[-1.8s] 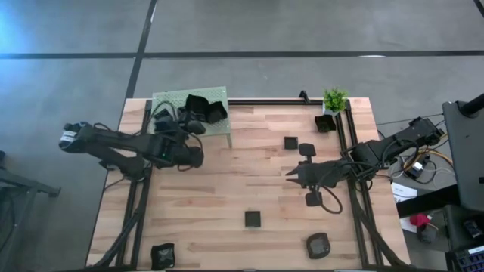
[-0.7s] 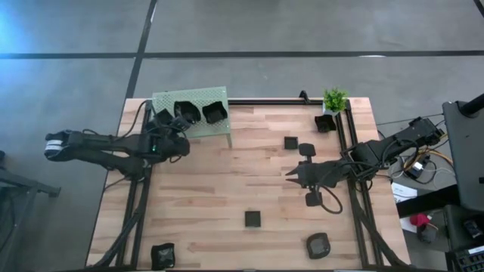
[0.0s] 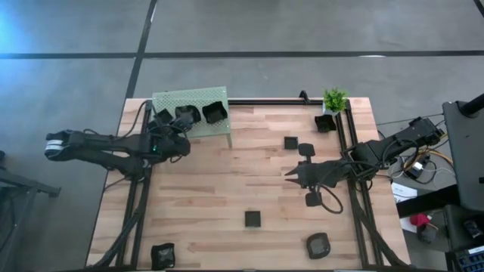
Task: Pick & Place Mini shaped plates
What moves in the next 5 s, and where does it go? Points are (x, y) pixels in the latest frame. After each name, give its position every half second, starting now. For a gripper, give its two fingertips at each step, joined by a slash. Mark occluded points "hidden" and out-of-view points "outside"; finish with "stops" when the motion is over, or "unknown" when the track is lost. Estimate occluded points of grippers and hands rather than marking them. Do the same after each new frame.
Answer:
robot's left gripper: (177, 118)/(179, 117) (175, 115)/(178, 115) (194, 129)/(196, 131) (200, 169)/(200, 169) (194, 205)/(194, 205) (185, 228)/(185, 228) (175, 245)/(175, 245) (168, 239)/(168, 239) (169, 237)/(169, 240) (170, 242)/(169, 245) (171, 242)/(170, 245)

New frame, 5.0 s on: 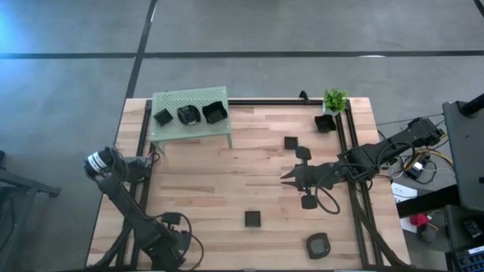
black deep square mini plate: (163, 258) (165, 260) (168, 262) (192, 224) (206, 187) (208, 151) (209, 114) (210, 108) stops
robot's left gripper: (171, 242)/(170, 245) (170, 244)/(170, 247) (173, 247)/(173, 247) (197, 221)/(197, 221) (200, 164)/(200, 164) (199, 126)/(199, 126) (207, 98)/(207, 98) (210, 98)/(210, 98) (211, 98)/(211, 98) (211, 96)/(211, 98) (205, 89)/(207, 93)

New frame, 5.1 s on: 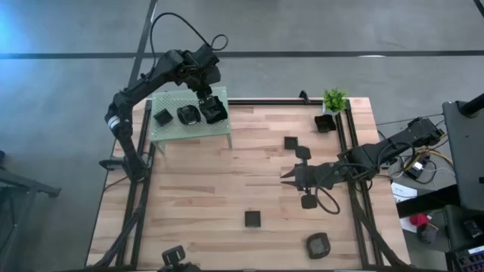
robot's left gripper: (205, 89)/(207, 93) (209, 93)/(210, 96) (211, 98)/(211, 99) (210, 98)/(210, 98) (207, 96)/(207, 96) (207, 97)/(207, 97) (216, 116)/(216, 116) (228, 156)/(228, 156) (236, 185)/(236, 185) (241, 203)/(241, 203) (239, 205)/(239, 205)
robot's right gripper: (282, 181)/(281, 178) (282, 181)/(281, 178) (282, 180)/(281, 177) (282, 180)/(281, 177) (282, 180)/(281, 177) (282, 180)/(281, 177) (285, 176)/(285, 173) (293, 170)/(293, 167) (296, 165)/(297, 162) (297, 168)/(297, 166) (297, 169)/(297, 166)

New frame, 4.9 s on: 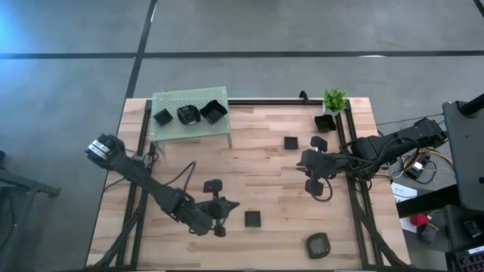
small black square plate: (253, 219) (253, 219) (253, 219) (253, 219) (253, 219) (253, 219) (252, 220) (252, 220) (252, 221) (239, 198) (217, 161)
robot's left gripper: (239, 204)/(239, 204) (240, 210)/(240, 210) (240, 208)/(241, 212) (247, 210)/(248, 214) (251, 209)/(251, 213) (248, 210)/(249, 214) (248, 211)/(248, 215) (247, 213)/(247, 217) (248, 216)/(248, 216) (241, 201)/(241, 201) (213, 161)/(213, 161)

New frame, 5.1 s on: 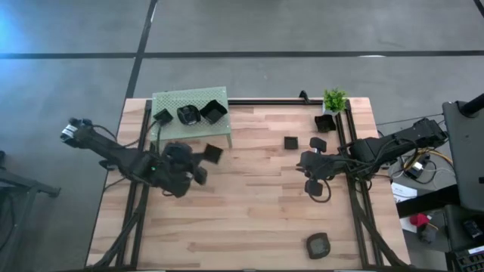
small black square plate: (213, 153) (192, 138) (172, 122) (162, 118) (158, 115) (161, 117) stops
robot's left gripper: (206, 154)/(206, 154) (180, 135)/(180, 135) (165, 126)/(165, 126) (155, 120)/(155, 120) (157, 122)/(157, 122) (159, 124)/(159, 124) (157, 123)/(158, 122) (157, 116)/(158, 116) (173, 126)/(175, 127) (168, 123)/(170, 124) (165, 122)/(167, 122)

